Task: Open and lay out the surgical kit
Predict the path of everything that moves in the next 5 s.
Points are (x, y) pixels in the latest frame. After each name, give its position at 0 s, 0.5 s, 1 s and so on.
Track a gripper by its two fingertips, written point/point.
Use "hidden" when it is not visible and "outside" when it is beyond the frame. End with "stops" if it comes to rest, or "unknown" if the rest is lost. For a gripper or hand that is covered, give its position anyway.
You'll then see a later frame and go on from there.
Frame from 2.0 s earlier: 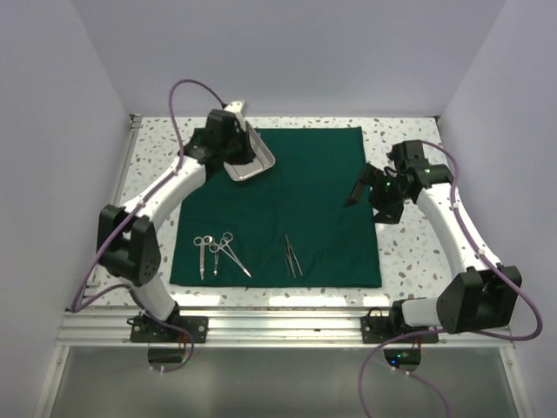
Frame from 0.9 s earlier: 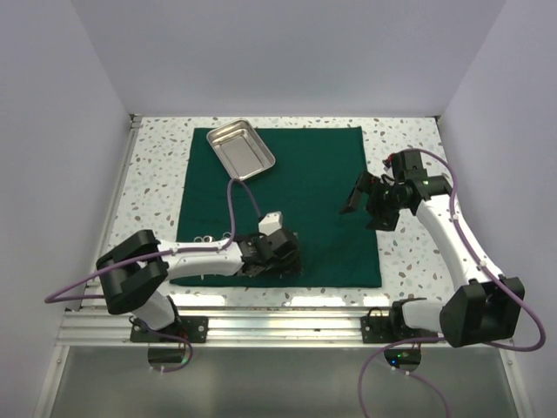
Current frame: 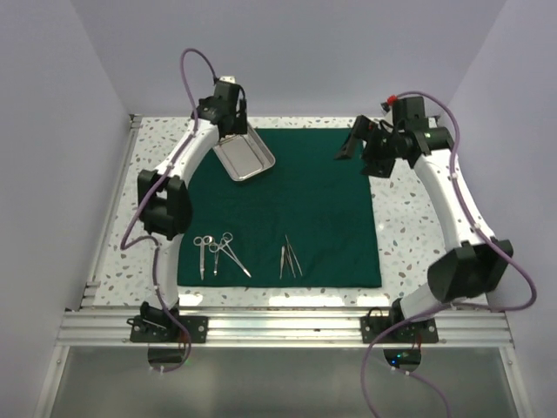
steel tray: (241, 150) (240, 152) (271, 152) (272, 139) (272, 127) (273, 125) (275, 125) (275, 125) (276, 125) (274, 129) (270, 139)
steel scalpel handle: hidden hidden hidden hidden (274, 118) (275, 118) (276, 118) (277, 118) (277, 118) (275, 122) (273, 130)
steel scalpel handle: hidden hidden hidden hidden (274, 117) (275, 116) (276, 116) (277, 116) (277, 116) (275, 120) (273, 128)
robot's left gripper: (211, 130)/(238, 130) (207, 181)/(230, 176) (256, 174)/(280, 164) (274, 146)/(293, 129) (244, 111)/(267, 100) (217, 123)/(241, 120) (215, 130)/(237, 126) (216, 107)/(239, 104) (229, 123)/(250, 122) (243, 129)/(243, 129) (236, 139)/(237, 139)
robot's right gripper: (335, 157)/(360, 171) (318, 131)/(343, 143) (317, 138)/(342, 150) (315, 140)/(339, 152) (295, 124)/(317, 136) (302, 147)/(327, 156) (309, 149)/(336, 156) (314, 160)/(341, 167) (320, 157)/(347, 164) (321, 158)/(347, 166) (319, 135)/(345, 144)

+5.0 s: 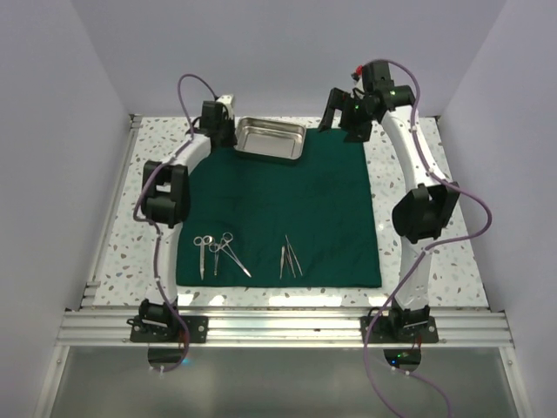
steel tray: (270, 139) (262, 151) (257, 160) (264, 161) (268, 162) (268, 161) (271, 160) (274, 158) (270, 168) (264, 181) (263, 185)
steel scalpel handle: (272, 131) (265, 142) (260, 152) (267, 153) (272, 153) hidden hidden hidden hidden (268, 173) (268, 173)
steel scalpel handle: (272, 129) (265, 140) (260, 150) (267, 151) (272, 152) hidden hidden hidden hidden (271, 172) (271, 172)
robot's left gripper: (235, 141)/(236, 141) (213, 159)/(226, 161) (204, 165)/(230, 164) (207, 151)/(234, 151) (213, 154)/(239, 155) (215, 161)/(241, 161) (218, 173)/(243, 172) (221, 171)/(245, 171) (223, 174)/(247, 173) (235, 158)/(259, 160) (236, 159)/(259, 160)
robot's right gripper: (318, 131)/(343, 140) (278, 134)/(300, 138) (262, 157)/(284, 154) (268, 158)/(291, 153) (267, 147)/(290, 142) (260, 158)/(283, 152) (259, 158)/(282, 151) (261, 155)/(282, 150) (247, 181)/(266, 178) (254, 164)/(276, 160) (274, 175)/(296, 171)

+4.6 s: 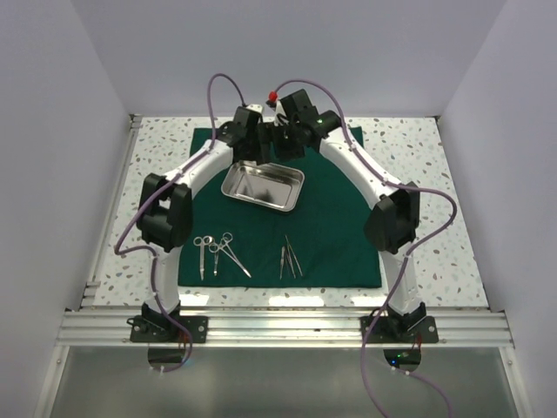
steel tray: (263, 185) (263, 185) (263, 184) (261, 181) (247, 179) stops
steel scalpel handle: (268, 173) (268, 173) (268, 173) (263, 176) (259, 177) (255, 158) (280, 172) (328, 222) (343, 250) (340, 260) (339, 265)
robot's left gripper: (239, 154)/(264, 156) (240, 170)/(261, 170) (245, 185)/(265, 183) (249, 169)/(255, 168) (258, 163)/(258, 163) (254, 142)/(254, 142) (298, 164)/(298, 164) (337, 215)/(337, 215) (343, 242)/(343, 242) (329, 234)/(357, 226) (244, 130)/(275, 128)
robot's right gripper: (258, 163)/(280, 160) (281, 177)/(304, 174) (294, 181)/(319, 176) (295, 174)/(320, 168) (291, 171)/(316, 166) (293, 166)/(317, 161) (332, 155)/(364, 156) (350, 181)/(384, 182) (345, 199)/(379, 197) (342, 193)/(376, 191) (341, 162)/(375, 161)

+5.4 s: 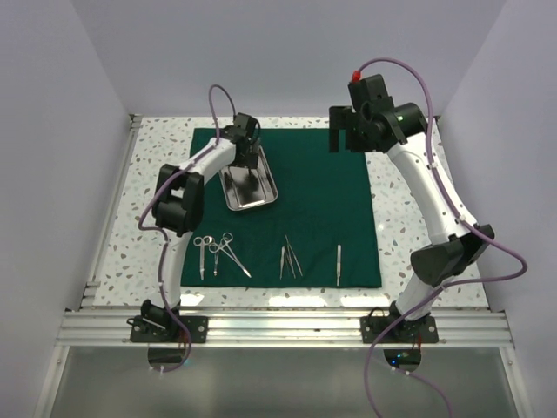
steel tray: (246, 177) (248, 176) (256, 175) stops
robot's left gripper: (225, 164)/(249, 167) (235, 164)/(259, 165) (244, 169)/(269, 169) (251, 166)/(257, 165) (257, 163)/(257, 163) (261, 145)/(261, 145) (268, 148)/(268, 148) (259, 166)/(275, 163) (259, 162)/(273, 161) (260, 158)/(265, 158) (262, 158)/(262, 158)
robot's right gripper: (335, 147)/(369, 146) (337, 162)/(371, 159) (337, 166)/(371, 163) (334, 166)/(367, 164) (334, 164)/(368, 162) (334, 159)/(367, 157) (332, 158)/(365, 157) (331, 157)/(365, 156) (338, 150)/(373, 149) (334, 145)/(368, 145) (337, 141)/(369, 145)

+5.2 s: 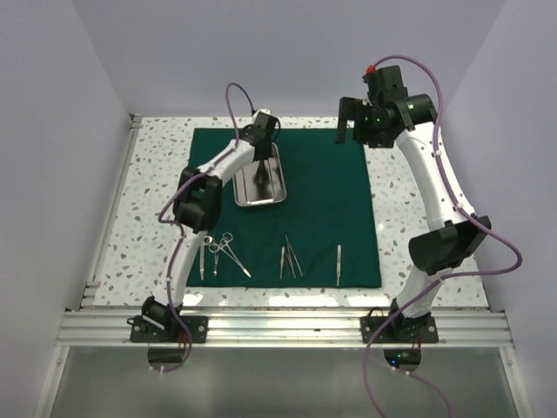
steel scalpel handle: (265, 172) (258, 172) (261, 160) (297, 215) (322, 253) (328, 263) (331, 267) stops
robot's left gripper: (262, 157)/(262, 157) (257, 157)/(257, 157) (263, 140)/(263, 140) (301, 199)/(301, 199) (324, 235)/(324, 235) (330, 250)/(335, 249) (302, 171)/(332, 166) (230, 154)/(254, 157) (239, 149)/(260, 157) (243, 157)/(262, 165) (251, 151)/(262, 155)
robot's right gripper: (337, 141)/(369, 145) (336, 141)/(367, 145) (336, 140)/(367, 144) (341, 156)/(373, 160) (349, 179)/(382, 183) (344, 185)/(378, 186) (341, 159)/(376, 160) (345, 139)/(381, 141) (348, 143)/(384, 144) (349, 148)/(385, 148) (353, 155)/(388, 155)

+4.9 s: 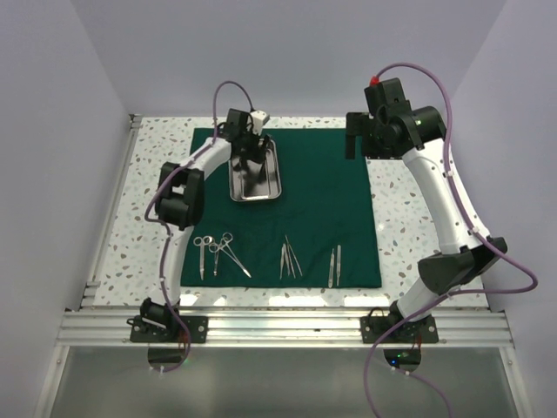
robot's left gripper: (246, 151)/(264, 159) (255, 156)/(257, 156) (265, 167)/(265, 167) (267, 169)/(267, 169) (252, 167)/(273, 170) (260, 179)/(273, 184) (263, 182)/(263, 182) (264, 175)/(264, 175) (250, 170)/(259, 172) (260, 190)/(269, 194) (262, 185)/(268, 187)

